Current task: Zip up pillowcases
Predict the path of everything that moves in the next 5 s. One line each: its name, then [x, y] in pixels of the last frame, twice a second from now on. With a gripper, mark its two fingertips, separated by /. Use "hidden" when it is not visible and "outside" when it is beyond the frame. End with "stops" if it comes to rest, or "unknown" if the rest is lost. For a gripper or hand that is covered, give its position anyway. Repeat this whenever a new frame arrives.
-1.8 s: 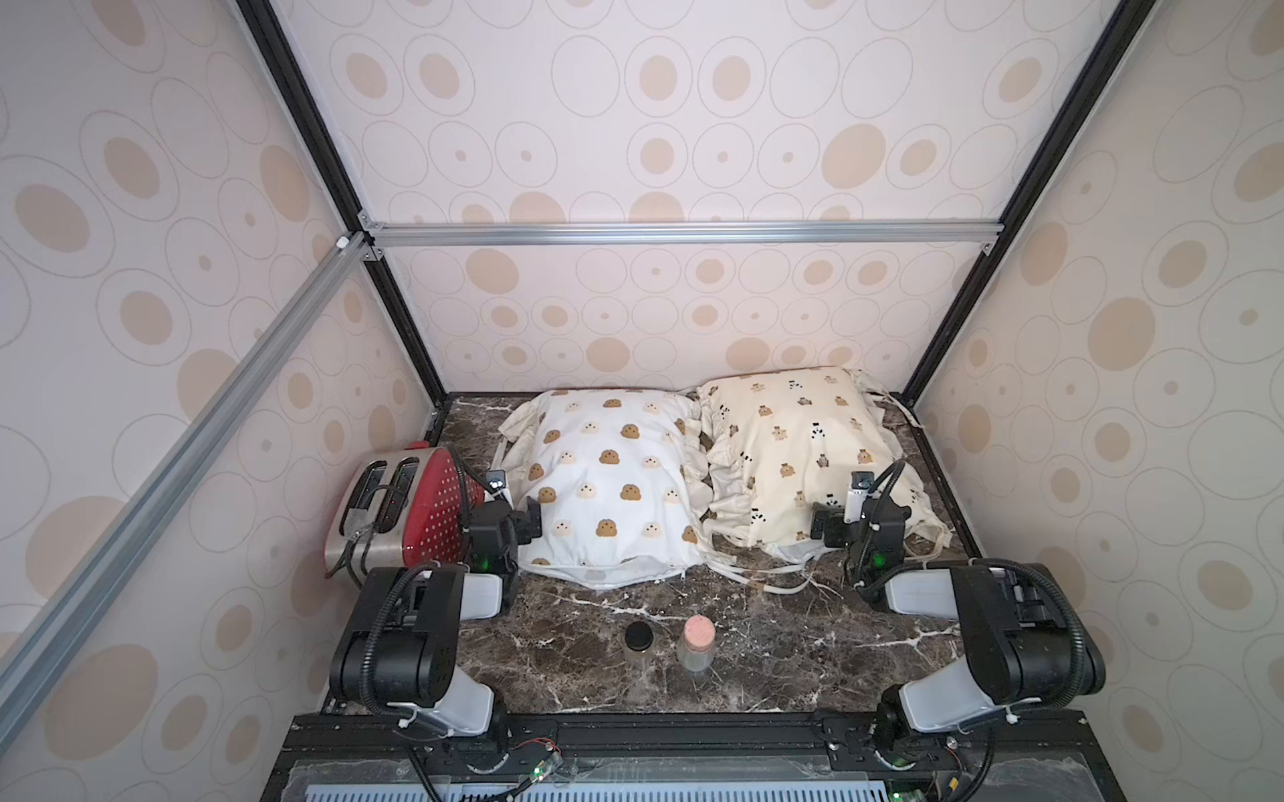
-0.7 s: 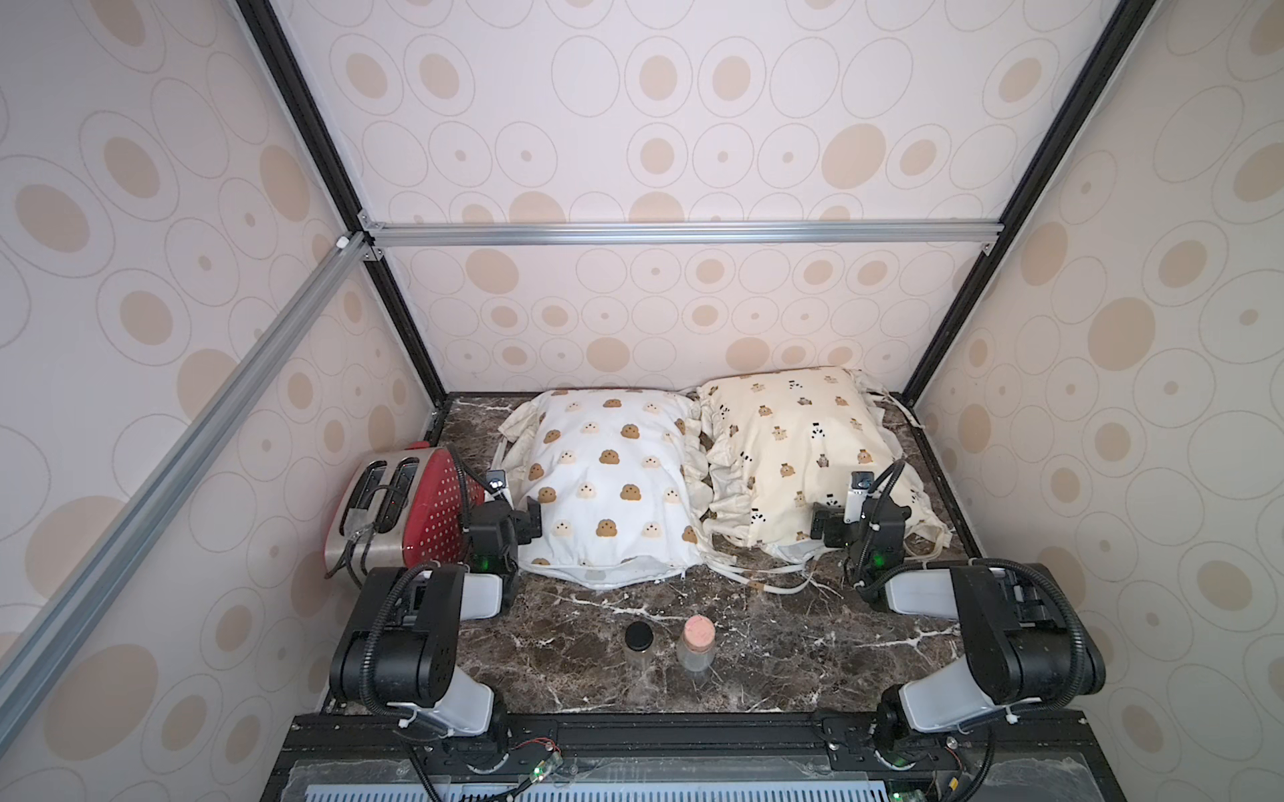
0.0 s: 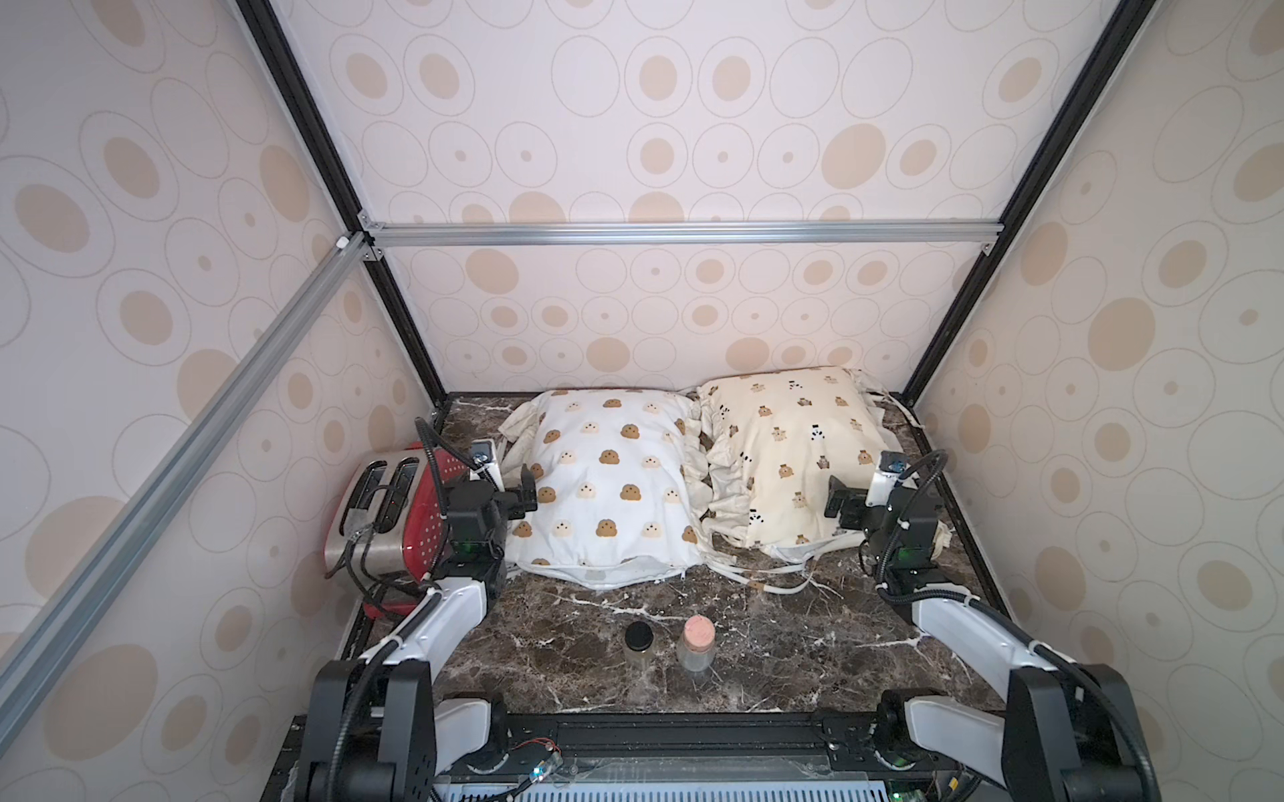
robot's left gripper: [469, 472]/[523, 468] [451, 476]/[500, 450] [544, 481]/[585, 459] [683, 505]/[723, 496] [727, 536]/[757, 530] [733, 542]/[761, 537] [752, 535]/[770, 531] [762, 531]/[763, 531] [773, 511]/[775, 511] stops
robot's right gripper: [834, 476]/[887, 479] [837, 478]/[886, 494] [803, 508]/[847, 525] [791, 547]/[831, 569] [783, 543]/[820, 563] [781, 544]/[817, 564] [784, 550]/[820, 571] [780, 551]/[811, 567] [776, 544]/[793, 549] [773, 541]/[787, 546] [783, 536]/[795, 541]

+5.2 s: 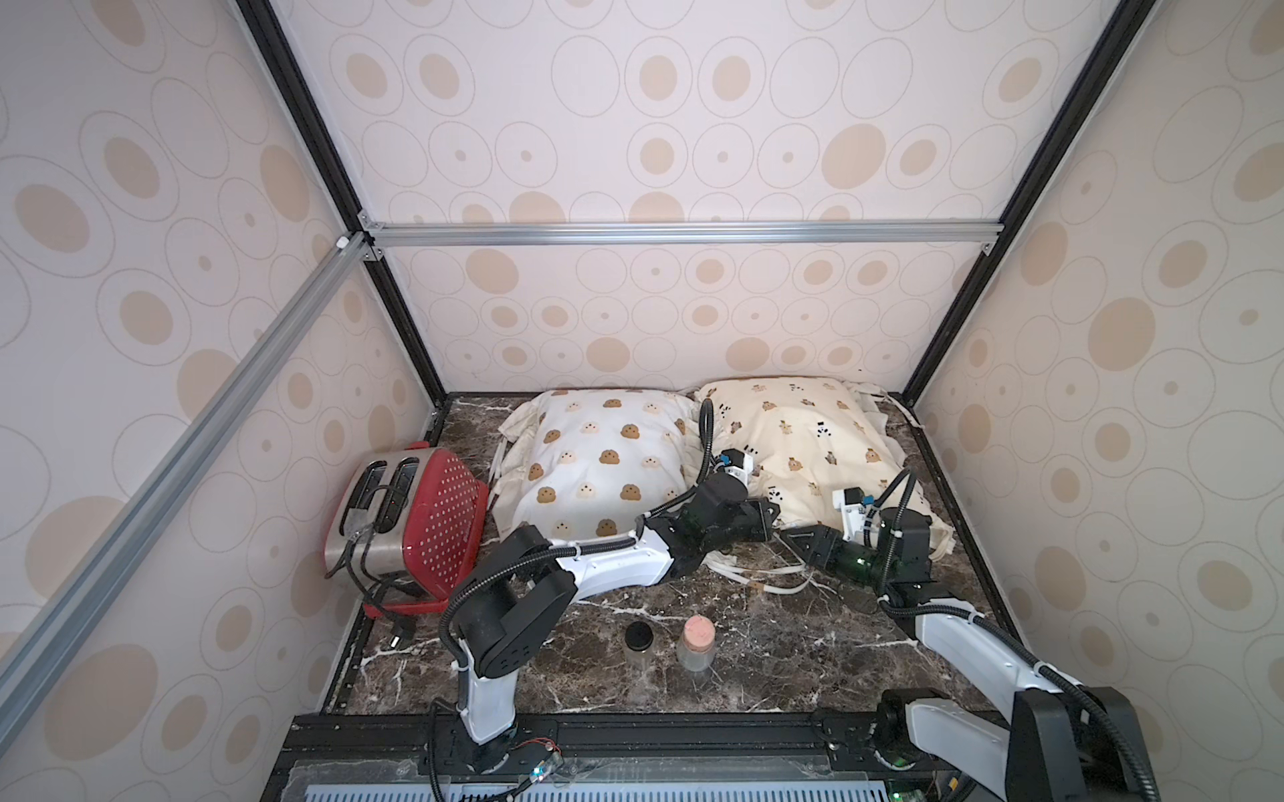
robot's right gripper: [783, 535]/[793, 540] [784, 530]/[791, 534] [785, 528]/[791, 532] [786, 527]/[791, 531] [787, 524]/[792, 528] [788, 521]/[791, 524] [790, 521]/[791, 521] [791, 525]/[791, 525] [793, 524]/[795, 525] [789, 517]/[794, 520] [788, 511]/[791, 513]

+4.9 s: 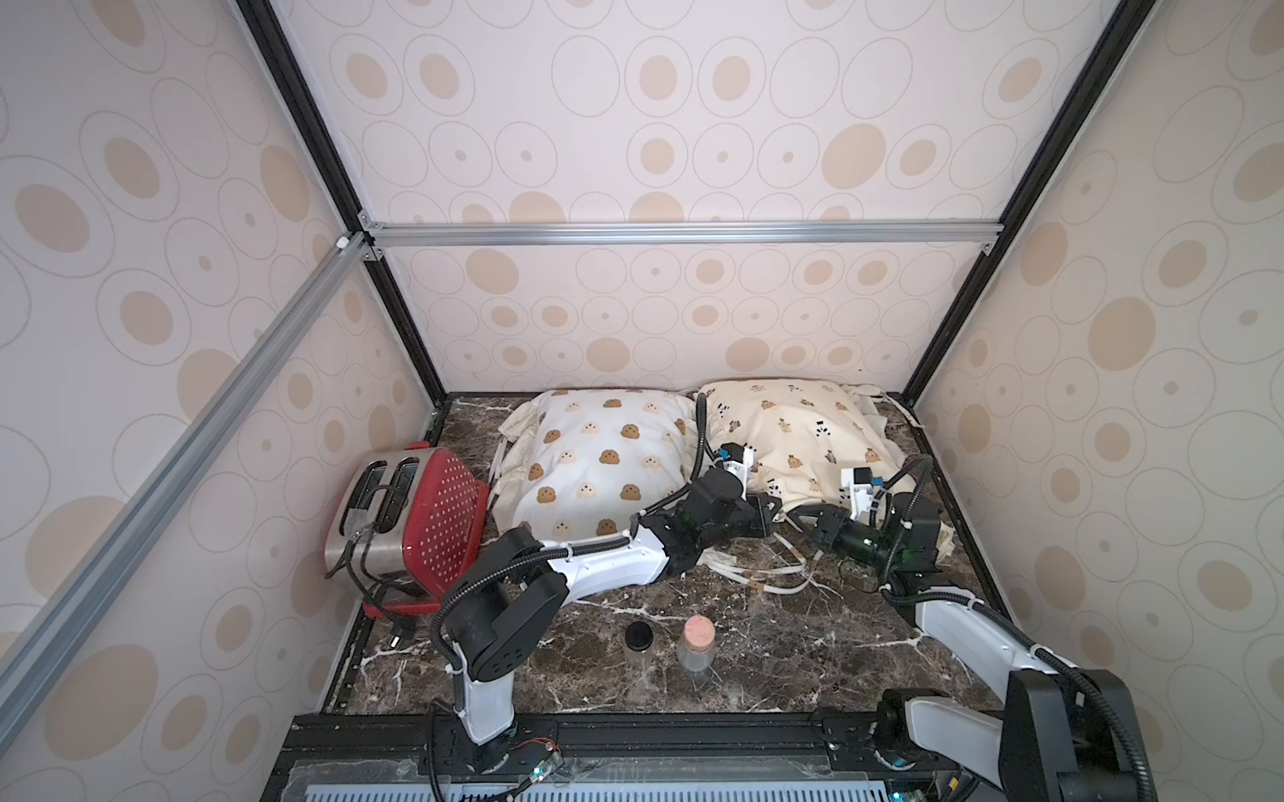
robot's left gripper: [780, 505]/[782, 505] [781, 505]/[782, 505] [781, 505]/[782, 505] [778, 504]/[780, 504] [774, 499]/[776, 499] [748, 479]/[750, 479] [719, 465]/[721, 465] [699, 457]/[700, 456] [736, 461]/[738, 461] [773, 486]/[777, 487] [729, 457]/[774, 467]
robot's right gripper: [788, 511]/[792, 514] [787, 512]/[789, 515] [788, 512]/[788, 512] [798, 520]/[798, 520] [815, 532]/[815, 532] [833, 539]/[833, 539] [852, 545]/[852, 545] [879, 550]/[879, 550] [912, 527]/[912, 527] [923, 520]/[923, 520] [887, 487]/[908, 508]

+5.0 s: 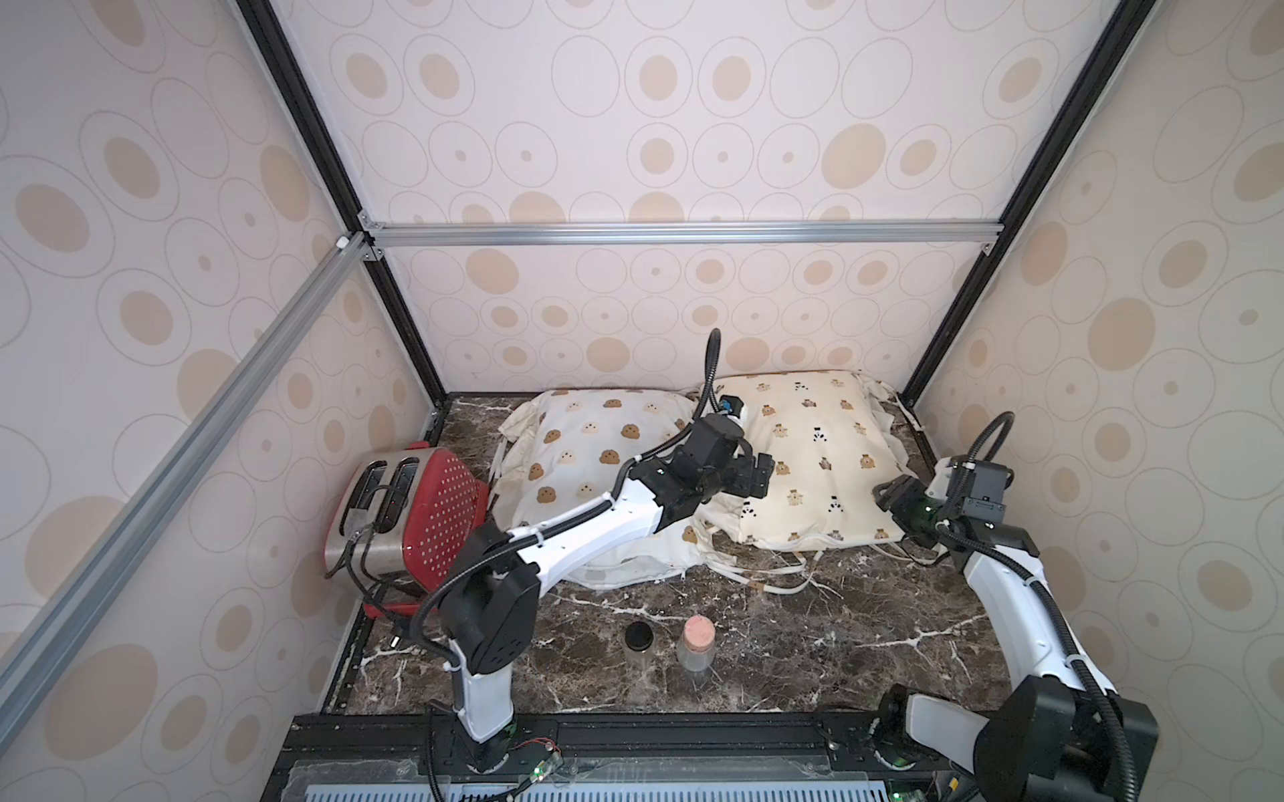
white bear-print pillow: [606, 485] [606, 485] [606, 485] [606, 485] [604, 477] [605, 473] [606, 471] [606, 471] [604, 471] [604, 469] [592, 449]
robot's left gripper: [724, 454]/[771, 464] [639, 483]/[692, 488] [575, 521]/[631, 518] [536, 543]/[586, 530] [497, 567]/[532, 544] [508, 562]/[532, 542] [518, 559]/[527, 552] [523, 553]/[525, 552] [522, 551]/[524, 549] [523, 549]/[525, 547] [549, 528]/[550, 527]
robot's right gripper: [880, 486]/[901, 506] [758, 511]/[783, 519] [684, 561]/[713, 561] [666, 551]/[693, 551] [667, 530]/[692, 530] [686, 515]/[711, 516] [694, 522]/[722, 526] [691, 527]/[717, 536] [679, 529]/[708, 546] [682, 518]/[682, 519] [662, 432]/[662, 432]

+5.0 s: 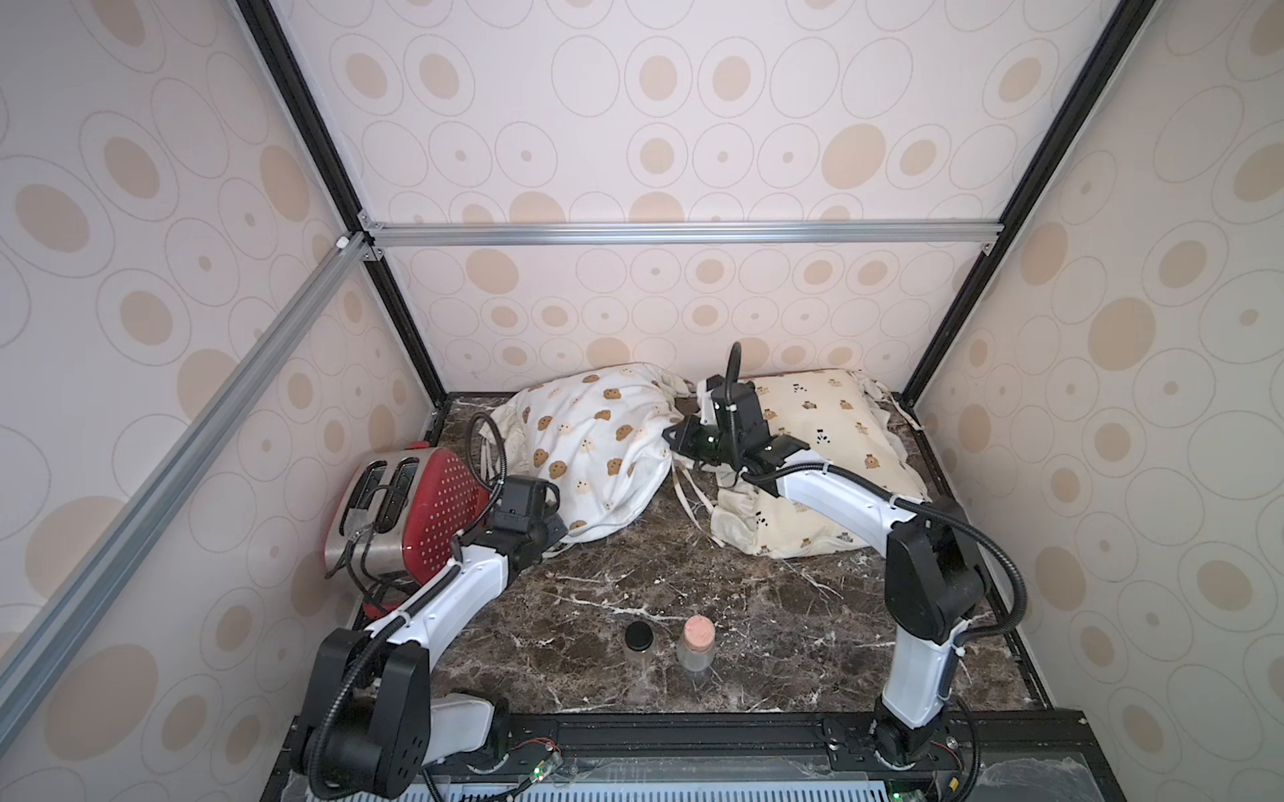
white bear-print pillow: [592, 449] [654, 379] [650, 391] [621, 440] [601, 466] [596, 467] [592, 467] [592, 467] [618, 475] stops
robot's left gripper: [549, 528]/[550, 527] [665, 424]/[666, 423] [674, 441]/[676, 440] [627, 492]/[640, 482] [563, 530]/[585, 512] [511, 536]/[536, 511] [511, 548]/[537, 522] [507, 543]/[534, 518] [519, 542]/[547, 520] [541, 577]/[560, 559] [552, 574]/[565, 561]
robot's right gripper: [662, 432]/[662, 432] [619, 298]/[619, 298] [595, 355]/[596, 355] [541, 436]/[542, 435] [544, 455]/[566, 449] [651, 512]/[685, 517] [642, 532]/[671, 538] [656, 526]/[656, 526] [707, 483]/[707, 483] [716, 502]/[716, 502] [718, 514]/[718, 514]

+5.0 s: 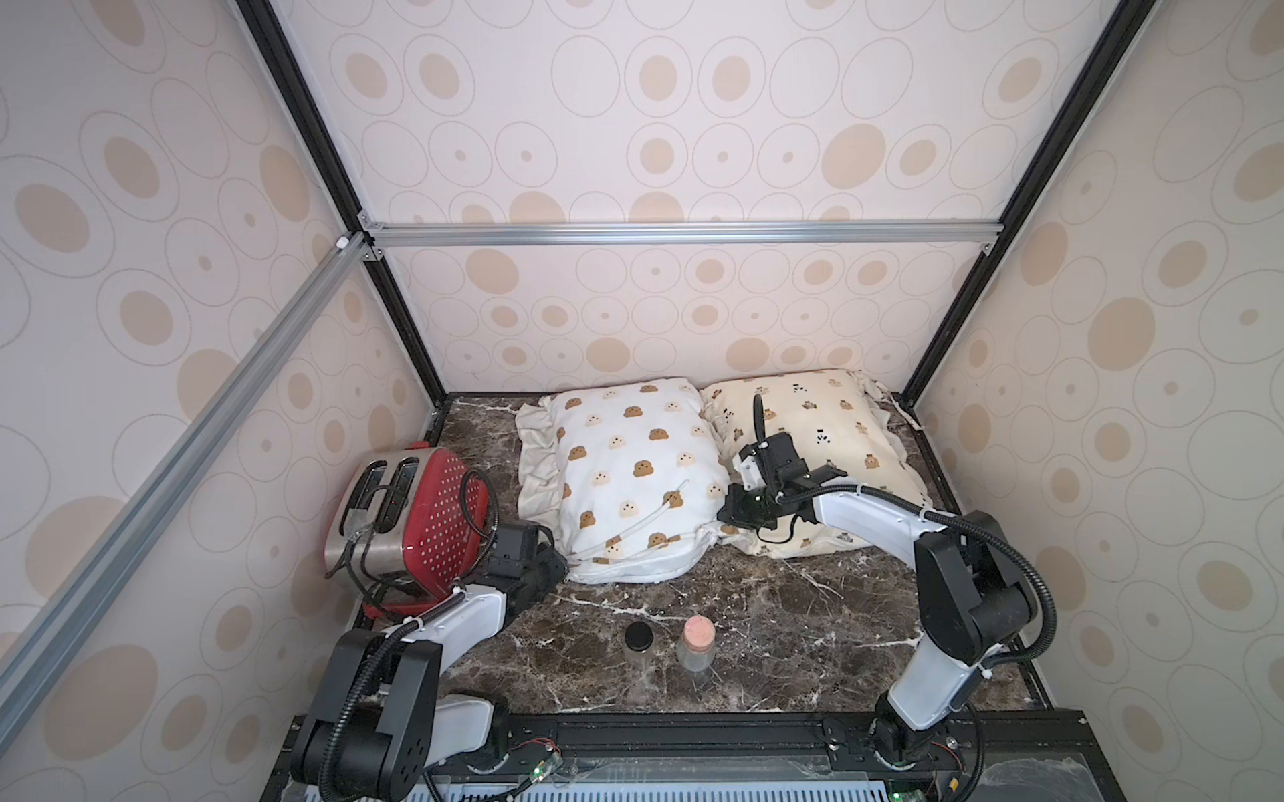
robot's left gripper: [553, 573]/[565, 561] [561, 563]/[563, 561] [564, 543]/[565, 542] stops
robot's right gripper: [718, 514]/[718, 514] [719, 513]/[719, 513] [716, 511]/[733, 516] [646, 545]/[667, 543] [593, 590]/[610, 587] [573, 590]/[591, 587] [563, 577]/[579, 574] [563, 565]/[576, 563] [567, 558]/[574, 557] stops

